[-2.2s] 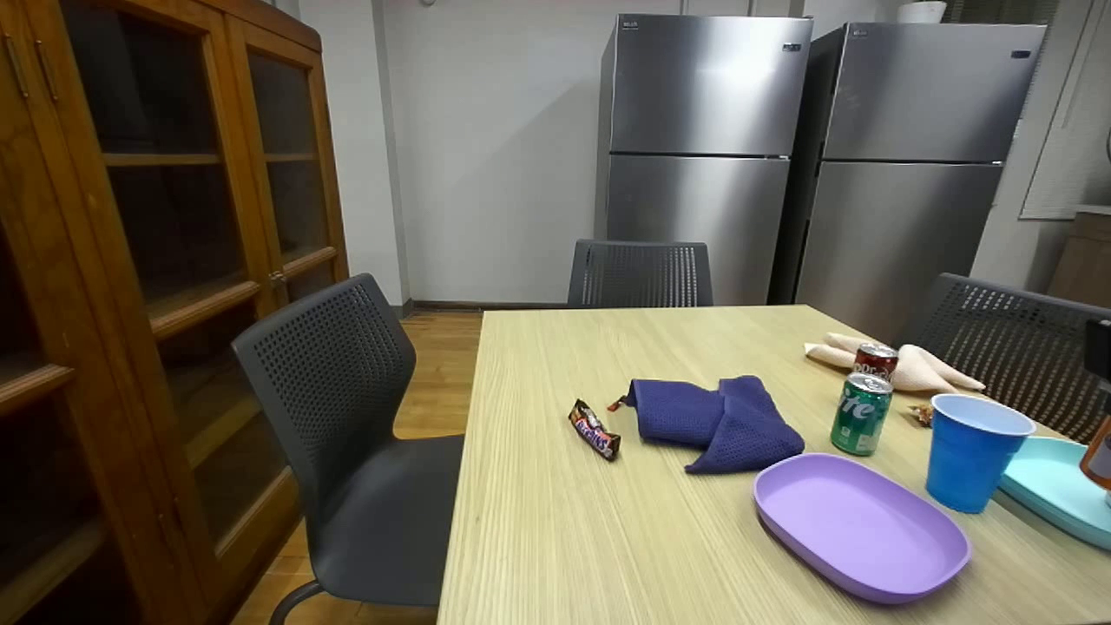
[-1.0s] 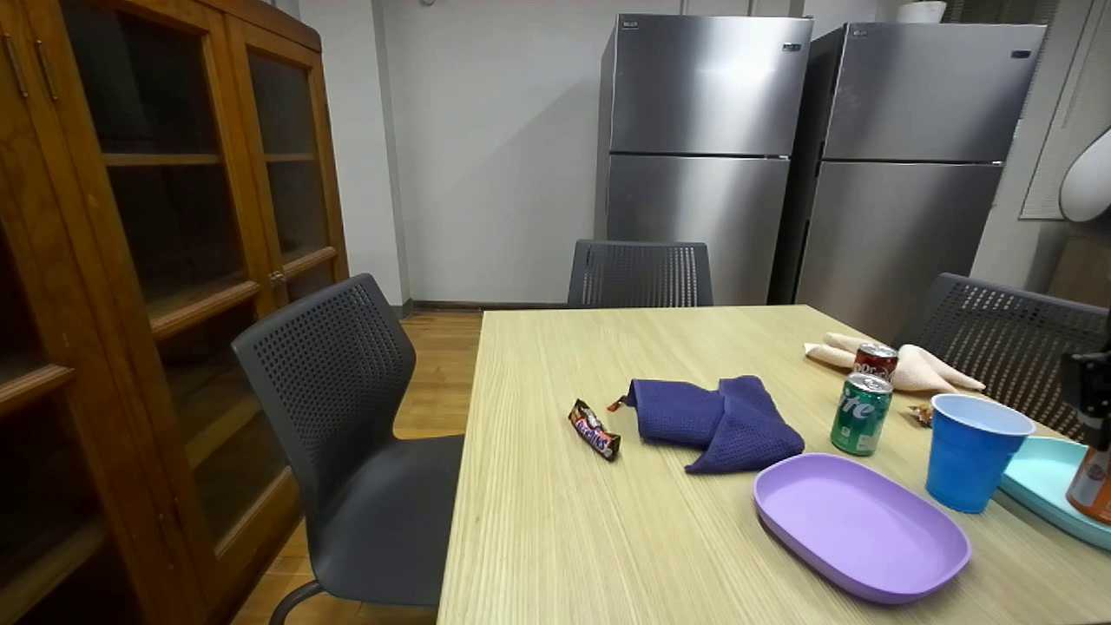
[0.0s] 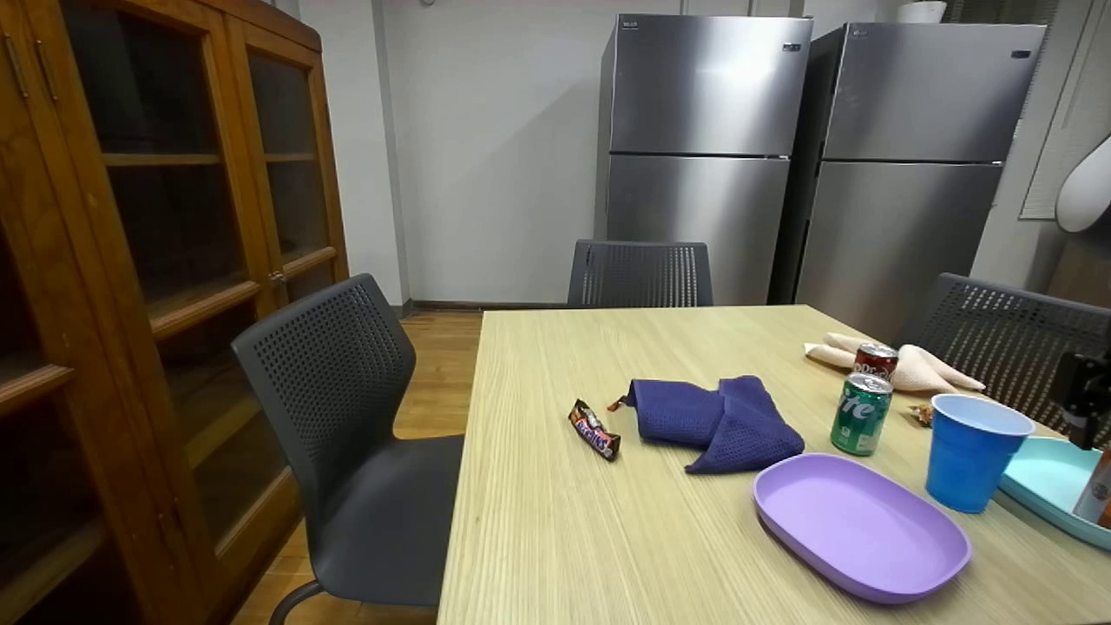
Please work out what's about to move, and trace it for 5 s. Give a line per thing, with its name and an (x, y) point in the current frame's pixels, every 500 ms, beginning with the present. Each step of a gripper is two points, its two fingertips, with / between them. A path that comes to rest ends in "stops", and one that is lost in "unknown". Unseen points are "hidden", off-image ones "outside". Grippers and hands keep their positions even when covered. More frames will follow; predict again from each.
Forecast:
gripper: outside/(1087, 448) outside/(1094, 438) outside/(1103, 393) outside/(1106, 377) outside/(1106, 379) outside/(1076, 367) outside/(1032, 362) (1075, 386)/(988, 367) (1050, 394)/(969, 372) (1024, 398)/(951, 375) (1024, 399)/(951, 375)

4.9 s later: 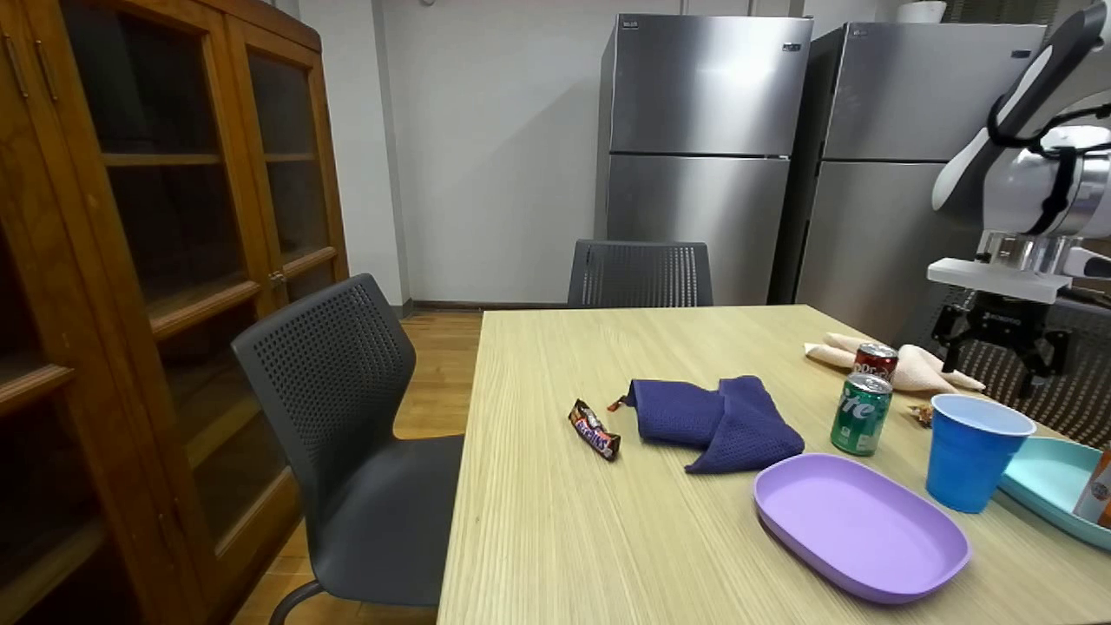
orange and green granola bar packet: (948, 417) (948, 417) (948, 417) (948, 417) (948, 417) (953, 420) (956, 420) (976, 396) (998, 369) (1007, 351) (1001, 343)
gripper: (1024, 398)/(951, 375) (1022, 403)/(950, 379) (1008, 412)/(945, 387) (995, 419)/(939, 395) (988, 429)/(936, 405) (976, 429)/(941, 413) (970, 427)/(949, 416) (984, 413)/(961, 404) (1013, 376)/(983, 369) (1032, 347)/(998, 341) (1028, 332)/(990, 328)

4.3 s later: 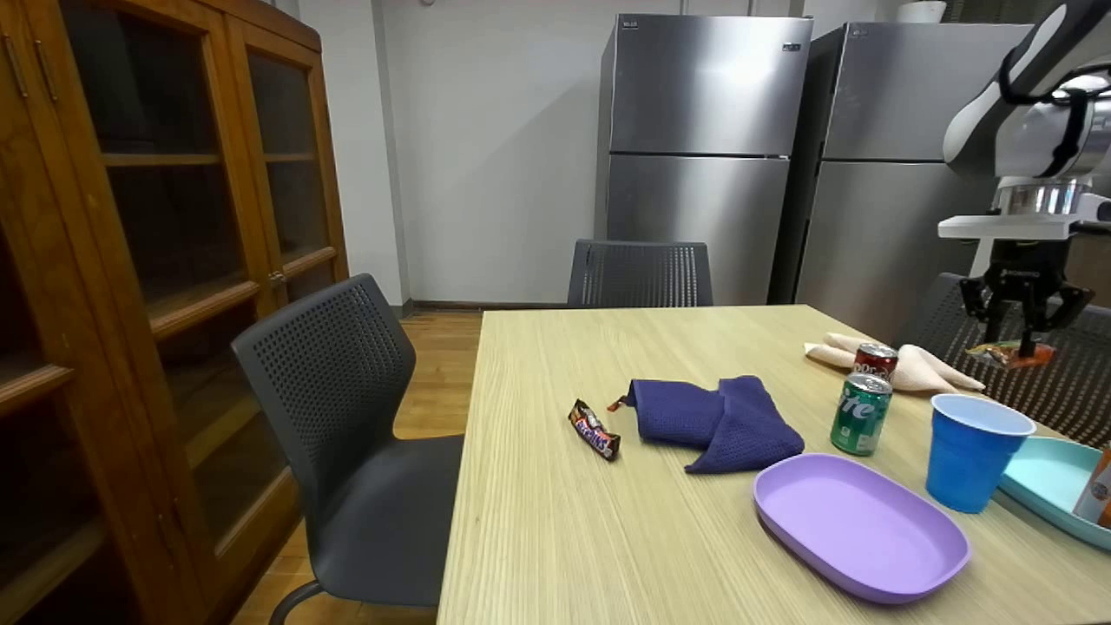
orange and green granola bar packet: (1010, 354) (1004, 346) (997, 339) (996, 341) (1006, 362) (985, 397) (953, 436) (924, 472) (914, 499) (906, 523) (903, 531)
gripper: (1026, 357)/(993, 351) (1030, 338)/(994, 334) (1023, 328)/(983, 326) (1021, 338)/(978, 335) (1036, 357)/(989, 353) (1020, 399)/(969, 392) (982, 440)/(932, 430) (947, 478)/(901, 463) (931, 505)/(888, 488) (929, 532)/(886, 515) (931, 541)/(878, 520)

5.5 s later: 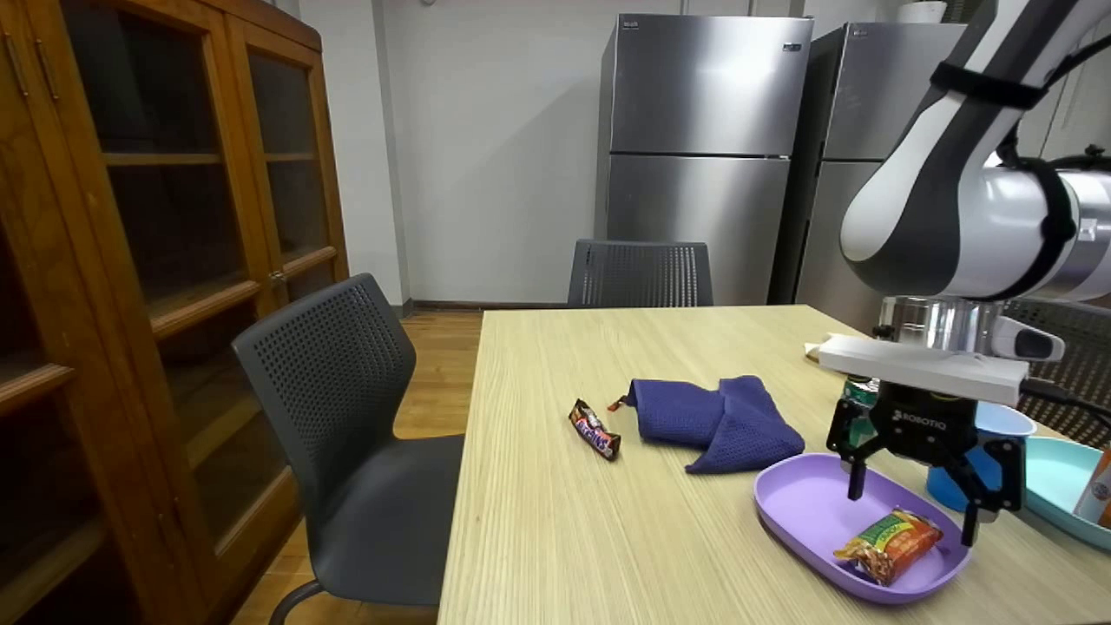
gripper: (964, 539)/(858, 500) (953, 488)/(847, 461) (910, 449)/(811, 434) (913, 452)/(813, 437) (898, 426)/(804, 418) (831, 373)/(750, 371) (757, 346)/(690, 349) (728, 347)/(666, 354) (728, 349)/(667, 355) (690, 355)/(631, 364) (655, 360)/(600, 372)

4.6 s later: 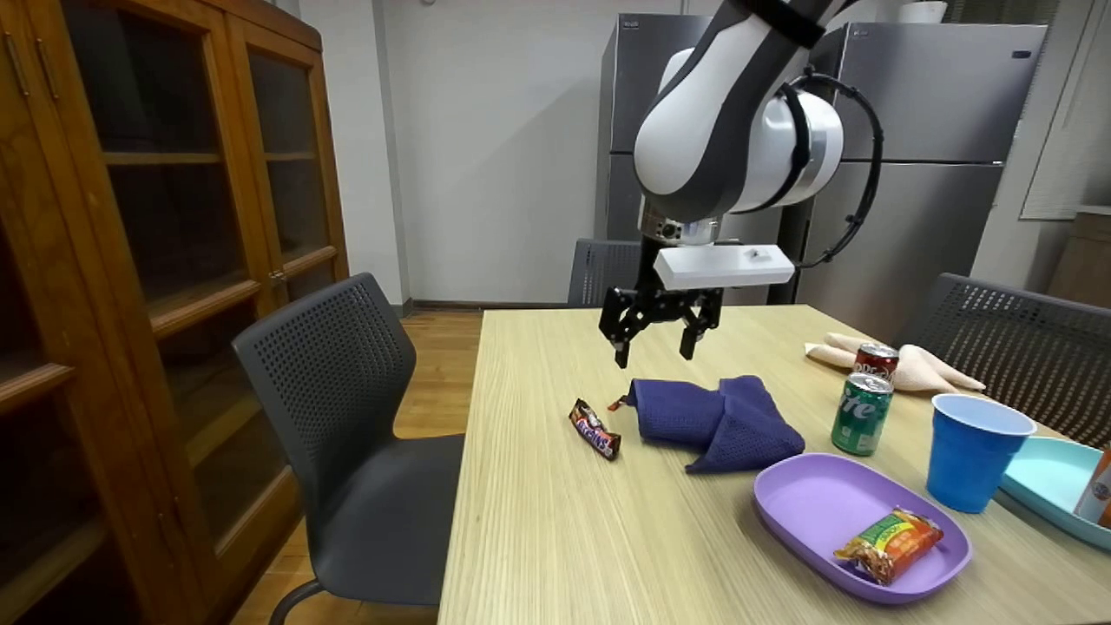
brown Snickers bar: (594, 431) (594, 431) (594, 431) (594, 431) (594, 431) (594, 431) (595, 432) (598, 427) (594, 394) (606, 367) (632, 353)
gripper: (681, 355)/(624, 365) (649, 363)/(595, 375) (631, 378)/(580, 391) (624, 391)/(573, 405) (622, 412)/(572, 427) (623, 421)/(574, 437) (611, 432)/(585, 441) (599, 426)/(590, 429) (590, 391)/(584, 393) (601, 361)/(595, 363) (625, 345)/(618, 347)

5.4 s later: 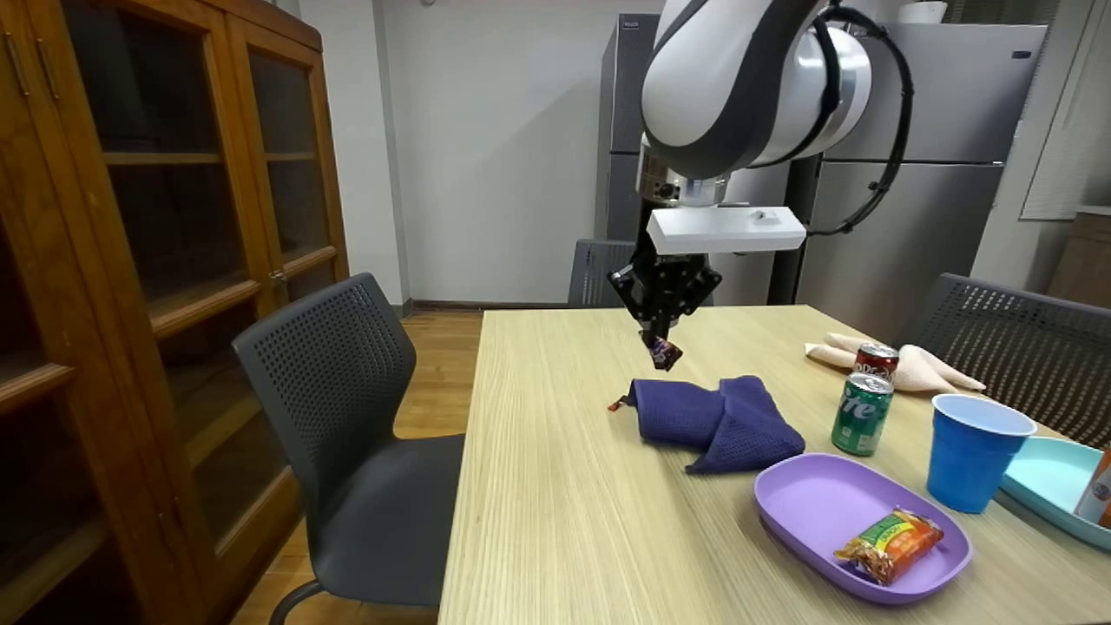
brown Snickers bar: (660, 349) (705, 454) (728, 519) stops
gripper: (657, 342)/(649, 344) (712, 360)/(702, 361) (773, 392)/(762, 392) (794, 402)/(779, 402) (799, 390)/(744, 398) (760, 362)/(703, 384) (724, 400)/(665, 419) (725, 428)/(658, 440) (724, 429)/(657, 440) (738, 457)/(664, 460) (745, 495)/(666, 487)

